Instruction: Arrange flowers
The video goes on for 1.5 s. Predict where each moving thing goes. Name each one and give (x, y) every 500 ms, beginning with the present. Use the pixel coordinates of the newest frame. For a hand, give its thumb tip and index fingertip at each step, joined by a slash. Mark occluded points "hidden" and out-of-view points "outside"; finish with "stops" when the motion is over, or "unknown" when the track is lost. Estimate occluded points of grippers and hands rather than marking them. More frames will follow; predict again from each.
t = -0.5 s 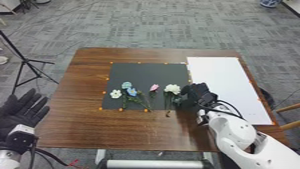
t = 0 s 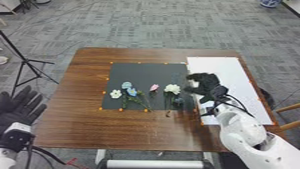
left hand: (5, 92)/(29, 87) (1, 76)/(22, 70) (1, 77)/(19, 69) (0, 78)/(17, 68)
right hand: (184, 89)/(187, 77) (213, 53)/(200, 46) (226, 54)/(208, 47) (240, 56)/(215, 49)

